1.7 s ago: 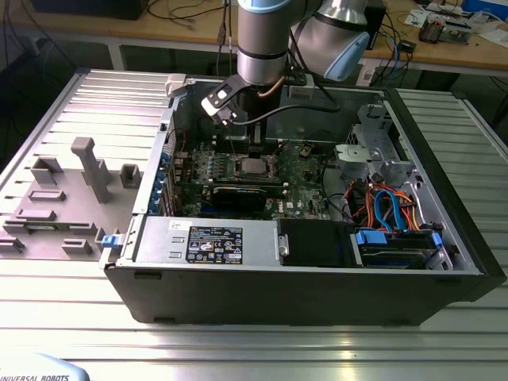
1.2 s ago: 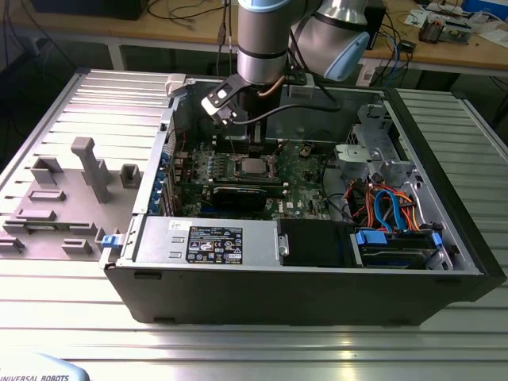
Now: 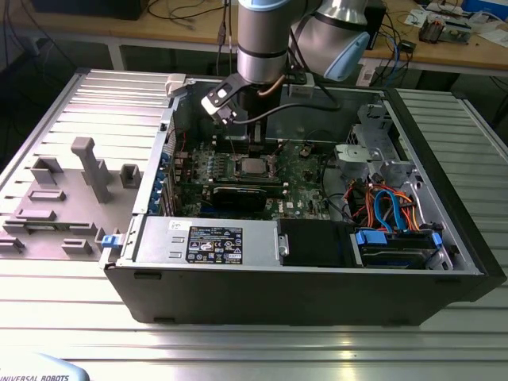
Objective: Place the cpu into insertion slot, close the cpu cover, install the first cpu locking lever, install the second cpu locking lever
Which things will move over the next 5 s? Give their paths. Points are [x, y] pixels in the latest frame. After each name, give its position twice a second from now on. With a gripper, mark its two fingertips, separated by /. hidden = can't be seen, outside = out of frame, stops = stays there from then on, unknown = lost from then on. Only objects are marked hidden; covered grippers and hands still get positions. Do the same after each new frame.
gripper: [254, 157]/[254, 156] [254, 155]/[254, 155] [255, 153]/[255, 153] [255, 151]/[255, 150] [255, 150]/[255, 150] [255, 150]/[255, 149] [256, 150]/[256, 149] [256, 148]/[256, 148] [256, 147]/[256, 147] stops

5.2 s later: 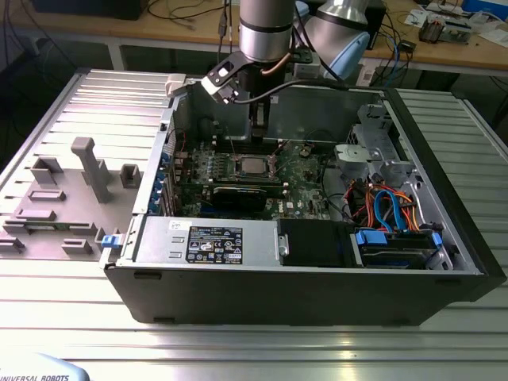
gripper: [256, 142]/[256, 142] [257, 140]/[257, 140] [257, 139]/[257, 139] [257, 139]/[257, 139] [257, 139]/[257, 139] [259, 138]/[259, 138] [266, 138]/[266, 138] [270, 138]/[270, 138] [271, 138]/[271, 138] stops

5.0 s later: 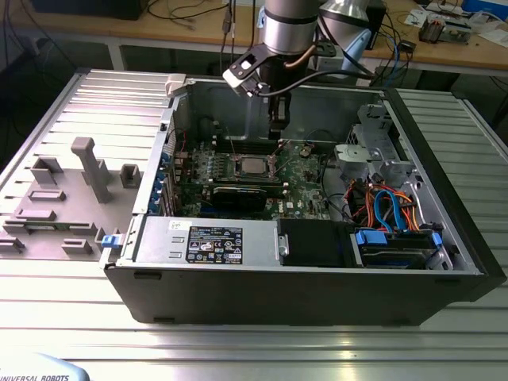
gripper: [274, 138]/[274, 138] [277, 139]/[277, 138] [280, 139]/[280, 139] [284, 139]/[284, 139] [288, 139]/[288, 139] [293, 139]/[293, 139] [294, 140]/[294, 139] [295, 140]/[295, 139] [304, 140]/[304, 140] [305, 143]/[305, 143] [304, 149]/[304, 149]

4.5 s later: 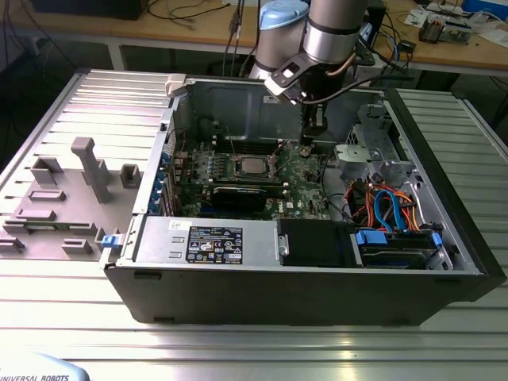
gripper: [305, 143]/[305, 143] [304, 149]/[304, 149] [302, 153]/[302, 153] [299, 153]/[299, 153] stops

